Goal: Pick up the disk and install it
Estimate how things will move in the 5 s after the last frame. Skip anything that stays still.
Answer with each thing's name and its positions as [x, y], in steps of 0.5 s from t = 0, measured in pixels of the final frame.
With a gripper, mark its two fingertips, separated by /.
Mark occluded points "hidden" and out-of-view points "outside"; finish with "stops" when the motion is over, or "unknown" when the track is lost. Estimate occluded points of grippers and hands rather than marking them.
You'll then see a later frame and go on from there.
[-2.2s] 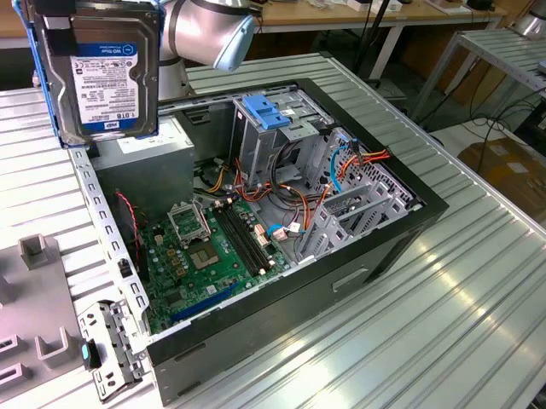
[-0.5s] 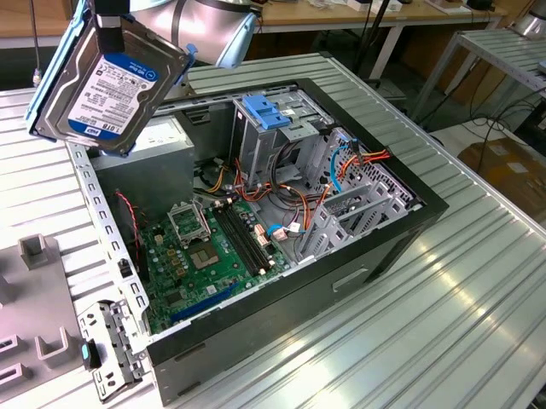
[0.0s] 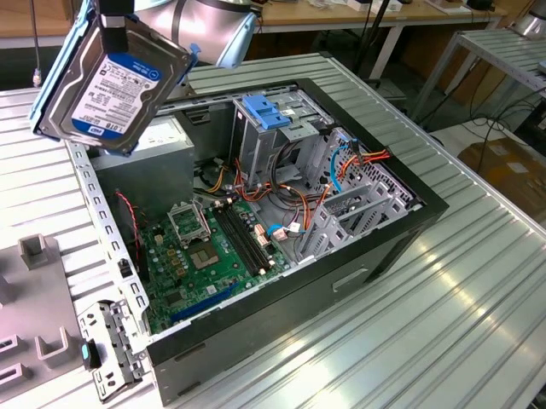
hard disk in blue caddy: [113, 83] [121, 81] [128, 81] [134, 82] [140, 83] [160, 82] [181, 82] [188, 81] stops
gripper: [111, 39]/[118, 54] [118, 39]/[126, 53] [126, 38]/[134, 52] [130, 39]/[138, 53] [136, 42]/[144, 57] [160, 41]/[169, 55] [184, 39]/[194, 52] [194, 39]/[204, 52] stops

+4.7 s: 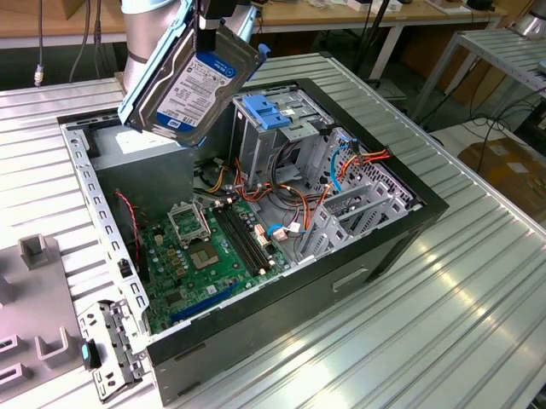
hard disk in blue caddy: [193, 80] [187, 81] [183, 81] [183, 80] [184, 80] [187, 78] [195, 77] [204, 81] [213, 89] [222, 97] [234, 100]
gripper: [196, 39]/[206, 51] [193, 39]/[204, 52] [184, 40]/[194, 53] [181, 40]/[191, 53] [181, 39]/[190, 52] [181, 37]/[191, 50] [186, 35]/[196, 48] [196, 39]/[207, 52] [208, 48]/[219, 62] [215, 57]/[227, 72] [221, 64]/[233, 80]

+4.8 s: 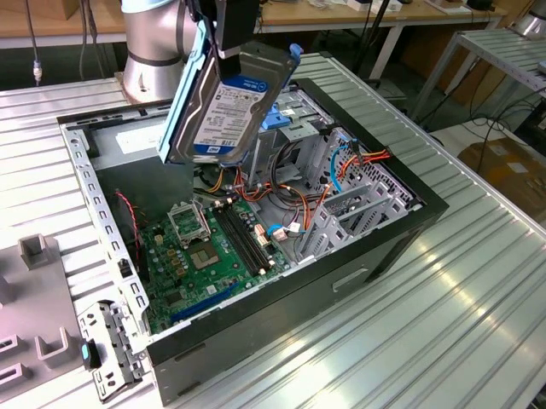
hard disk in blue caddy: [228, 101] [243, 99] [259, 96] [270, 98] [276, 106] [282, 112] [287, 114] [294, 125] [303, 140] [315, 141] [328, 141]
gripper: [218, 61]/[230, 76] [226, 65]/[239, 81] [246, 56]/[259, 72] [258, 55]/[272, 70] [265, 63]/[279, 79] [271, 70]/[285, 86] [277, 71]/[292, 87] [281, 81]/[296, 98] [293, 97]/[308, 115] [303, 102]/[319, 120] [318, 102]/[334, 119]

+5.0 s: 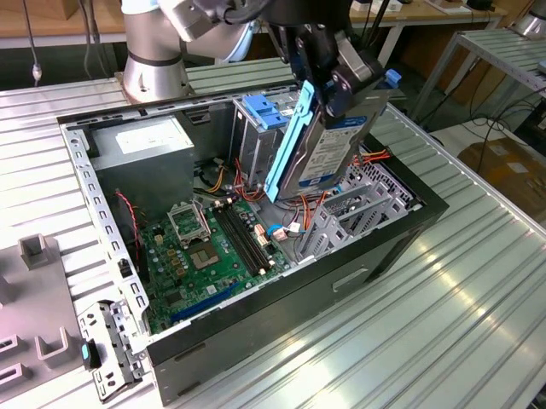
hard disk in blue caddy: [328, 141] [335, 140] [342, 138] [347, 137] [348, 136] [349, 136] [350, 136] [353, 137] [359, 141] [365, 142] [370, 143]
gripper: [318, 102]/[334, 119] [328, 101]/[344, 118] [337, 100]/[353, 116] [344, 99]/[360, 115] [345, 99]/[361, 115] [345, 99]/[361, 115] [345, 99]/[361, 115] [349, 98]/[365, 114] [354, 104]/[371, 120] [361, 107]/[377, 123] [369, 107]/[386, 122]

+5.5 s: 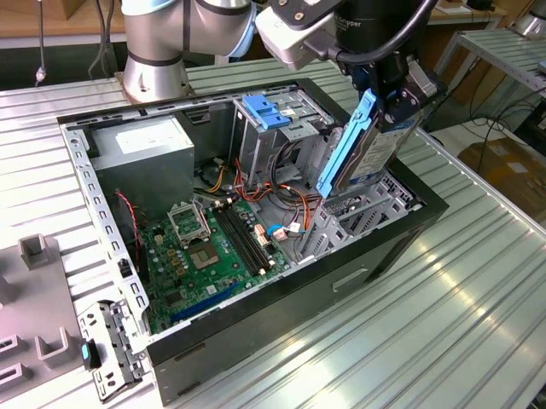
hard disk in blue caddy: [376, 143] [379, 141] [383, 140] [383, 144] [383, 148] [382, 149] [382, 149] [381, 149] [381, 148] [385, 147] [387, 147]
gripper: [374, 106]/[390, 122] [377, 105]/[393, 120] [381, 103]/[398, 119] [385, 110]/[402, 126] [382, 112]/[399, 127] [385, 109]/[402, 124] [385, 109]/[402, 124] [386, 108]/[403, 123] [389, 104]/[406, 119] stops

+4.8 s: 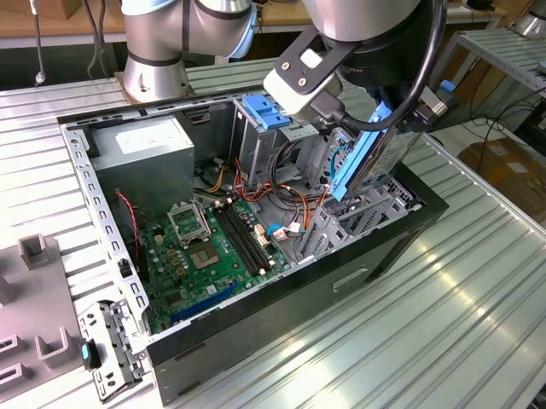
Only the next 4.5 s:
hard disk in blue caddy: [386, 147] [388, 147] [385, 152] [380, 157] [380, 163] [381, 169] stops
gripper: [392, 104]/[410, 119] [393, 106]/[410, 121] [392, 111]/[409, 126] [384, 116]/[400, 131] [384, 116]/[401, 131] [382, 114]/[403, 133] [383, 112]/[404, 132] [386, 107]/[407, 126] [380, 112]/[401, 132] [371, 120]/[392, 140]

